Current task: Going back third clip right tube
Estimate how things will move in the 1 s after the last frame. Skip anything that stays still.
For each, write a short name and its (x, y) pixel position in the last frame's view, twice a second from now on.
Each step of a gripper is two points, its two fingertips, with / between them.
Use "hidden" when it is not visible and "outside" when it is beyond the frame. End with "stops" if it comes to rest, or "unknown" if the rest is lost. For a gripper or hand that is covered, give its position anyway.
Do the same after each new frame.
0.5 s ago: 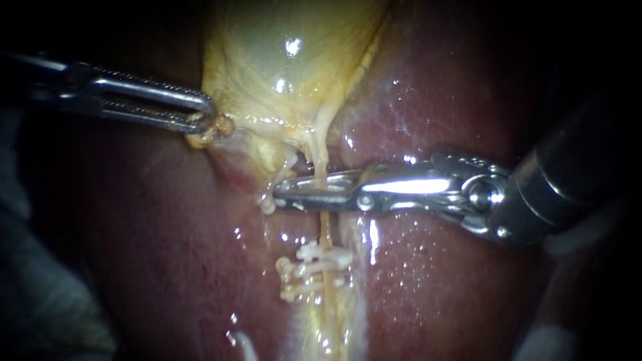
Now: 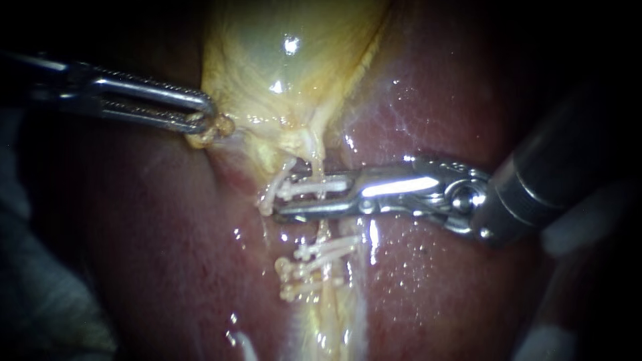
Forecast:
right gripper: (283, 180)/(274, 214) (317, 172)/(299, 214) (381, 178)/(384, 242)

